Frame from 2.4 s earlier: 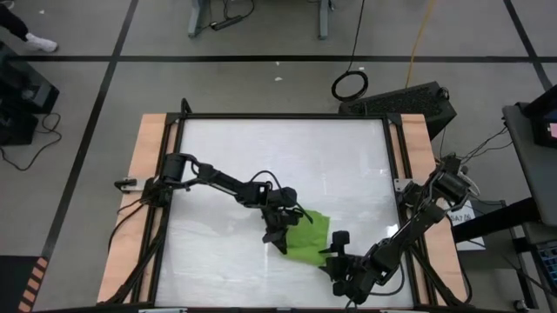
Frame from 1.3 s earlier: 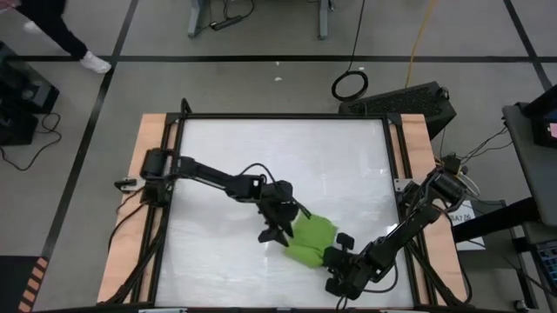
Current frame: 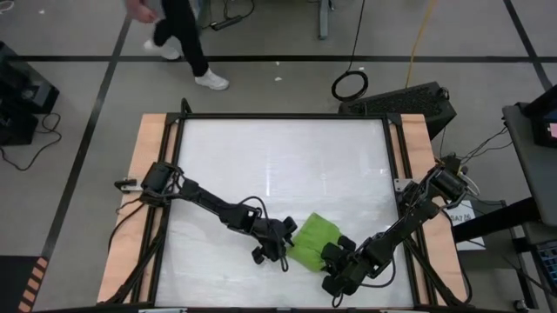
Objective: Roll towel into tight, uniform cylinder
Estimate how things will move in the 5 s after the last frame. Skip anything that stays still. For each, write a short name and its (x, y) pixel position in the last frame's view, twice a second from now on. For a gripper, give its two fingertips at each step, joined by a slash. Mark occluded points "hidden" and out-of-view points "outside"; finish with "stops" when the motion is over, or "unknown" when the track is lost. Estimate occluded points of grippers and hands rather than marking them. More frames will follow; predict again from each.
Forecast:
green towel: (314, 243) (315, 244) (308, 246) (300, 250) (301, 253) (303, 251) (304, 247) (311, 246) (316, 245) (320, 245) (321, 248)
robot's left gripper: (294, 246)/(286, 255) (294, 246)/(292, 248) (281, 253)/(281, 254) (275, 260)/(275, 260) (273, 265)/(273, 265) (283, 253)/(283, 253) (284, 250)/(284, 250) (296, 235)/(294, 240) (298, 239)/(290, 247) (307, 238)/(296, 251) (314, 240)/(305, 252)
robot's right gripper: (323, 268)/(323, 268) (321, 271)/(322, 270) (333, 262)/(336, 251) (324, 246)/(327, 237) (320, 265)/(320, 254) (321, 279)/(321, 264) (319, 267)/(322, 255) (324, 263)/(324, 262) (327, 262)/(327, 262) (330, 262)/(330, 262) (330, 268)/(331, 267)

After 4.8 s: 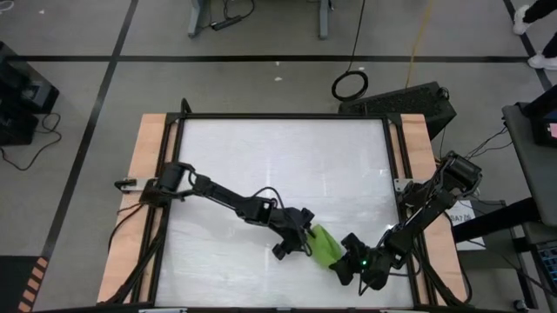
green towel: (323, 247) (319, 251) (311, 244) (296, 224) (288, 214) (287, 210) (286, 205) stops
robot's left gripper: (314, 238)/(305, 252) (309, 246)/(303, 253) (290, 235)/(289, 236) (272, 214)/(271, 215) (273, 201)/(271, 205) (273, 198)/(270, 206) (267, 204)/(264, 212) (267, 198)/(263, 208) (257, 176)/(256, 187) (242, 180)/(242, 189) (234, 179)/(235, 187)
robot's right gripper: (331, 266)/(331, 266) (328, 272)/(330, 269) (329, 271)/(332, 260) (311, 242)/(313, 231) (302, 226)/(304, 218) (295, 225)/(296, 217) (299, 210)/(301, 203) (297, 204)/(300, 195) (334, 187)/(335, 176) (347, 187)/(347, 180) (347, 187)/(348, 179)

